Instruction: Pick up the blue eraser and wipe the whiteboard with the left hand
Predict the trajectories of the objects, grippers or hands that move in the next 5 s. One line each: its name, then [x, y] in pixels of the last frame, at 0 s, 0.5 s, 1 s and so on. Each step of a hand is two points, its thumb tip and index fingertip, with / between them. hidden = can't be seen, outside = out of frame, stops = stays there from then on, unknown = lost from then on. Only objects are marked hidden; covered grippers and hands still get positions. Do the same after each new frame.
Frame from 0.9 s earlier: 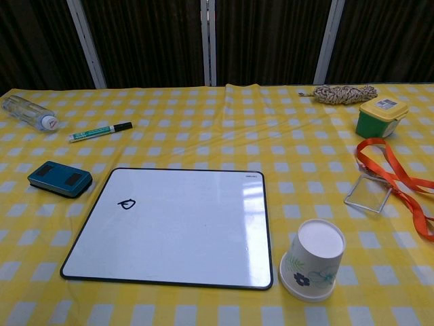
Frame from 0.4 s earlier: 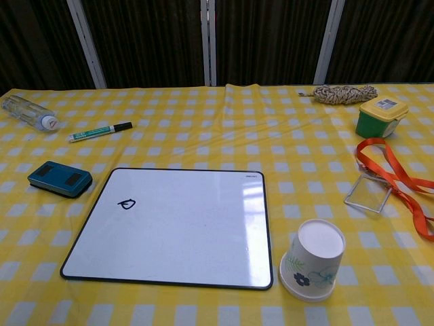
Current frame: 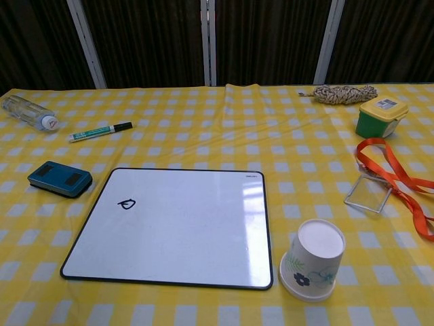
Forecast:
blue whiteboard eraser: [60, 179] [60, 179] [60, 179] [60, 179] [63, 177] [83, 153] [123, 174] [141, 197] [138, 196] [153, 203] [152, 204]
left robot hand: outside [1, 186]/[44, 131] [35, 192]/[73, 154] [51, 193]/[85, 163] [63, 190]/[87, 167] [87, 166]/[103, 141] [127, 189]/[143, 158] [143, 212]/[161, 180] [141, 212]/[158, 181] [156, 220]/[174, 190] [157, 220]/[174, 189]

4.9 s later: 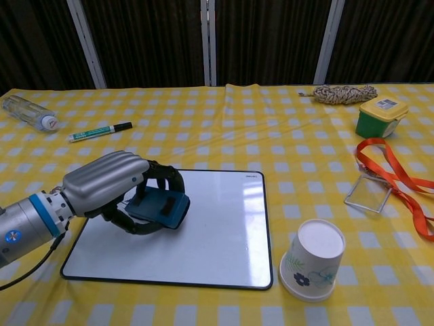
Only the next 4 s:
blue whiteboard eraser: [157, 208] [131, 187] [151, 192] [154, 191] [152, 192] [161, 200] [116, 177] [56, 164] [47, 183]
left robot hand: [162, 225]/[180, 194] [138, 202]/[152, 173] [157, 209]/[172, 178] [159, 207]/[174, 177] [157, 208]/[172, 178] [166, 218]/[183, 187] [122, 193]/[136, 163] [64, 178]/[77, 149] [53, 198]/[71, 170]

